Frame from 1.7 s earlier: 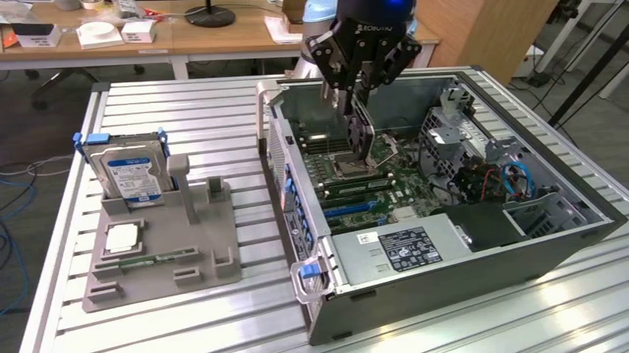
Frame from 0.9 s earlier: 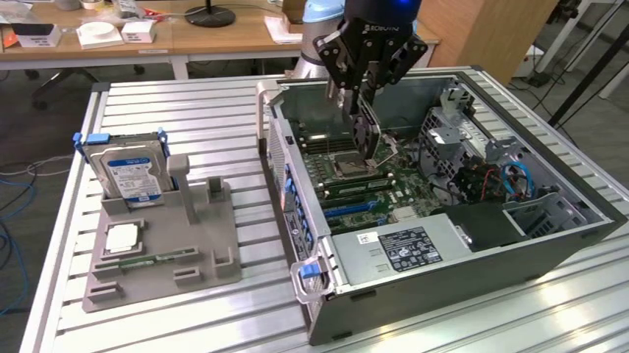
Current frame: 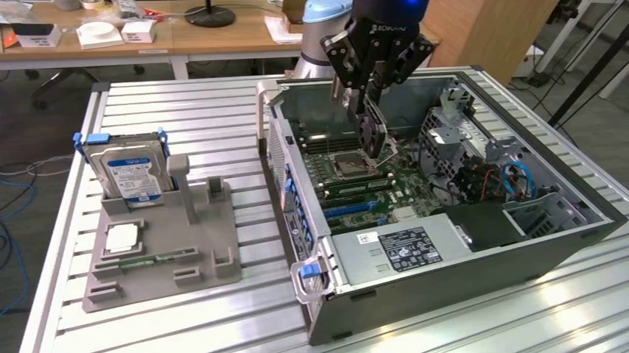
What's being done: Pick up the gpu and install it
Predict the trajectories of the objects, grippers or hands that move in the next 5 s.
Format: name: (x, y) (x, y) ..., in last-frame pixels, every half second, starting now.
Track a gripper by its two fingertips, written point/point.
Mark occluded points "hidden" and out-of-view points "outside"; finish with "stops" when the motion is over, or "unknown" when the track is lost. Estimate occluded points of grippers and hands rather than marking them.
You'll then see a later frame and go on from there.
graphics card: (364, 115) (366, 115) (368, 115) (370, 115) (374, 114) (378, 113) (382, 112) (387, 111) (391, 111) (394, 110) (398, 110)
gripper: (368, 110)/(357, 111) (371, 109)/(360, 110) (372, 109)/(361, 110) (374, 109)/(363, 110) (379, 109)/(368, 110) (384, 108)/(372, 109) (388, 108)/(377, 109) (393, 107)/(382, 108) (398, 107)/(387, 108) (401, 107)/(391, 108) (405, 106)/(394, 107)

